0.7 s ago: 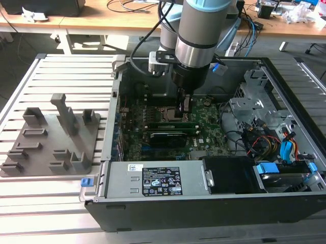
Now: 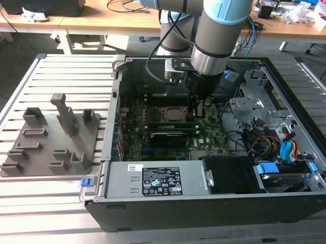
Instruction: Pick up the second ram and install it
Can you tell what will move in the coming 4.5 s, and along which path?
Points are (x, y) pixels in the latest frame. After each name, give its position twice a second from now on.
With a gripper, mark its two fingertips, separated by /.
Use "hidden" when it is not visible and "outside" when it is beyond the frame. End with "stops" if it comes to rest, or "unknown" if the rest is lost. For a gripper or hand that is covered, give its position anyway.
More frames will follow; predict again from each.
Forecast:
gripper: (187, 124)/(187, 124) (189, 125)/(189, 125) (189, 127)/(189, 127) (186, 125)/(186, 125) (167, 125)/(167, 126) (157, 126)/(157, 126) (157, 127)/(157, 128) (158, 125)/(158, 125) (172, 124)/(172, 124) (173, 116)/(173, 116)

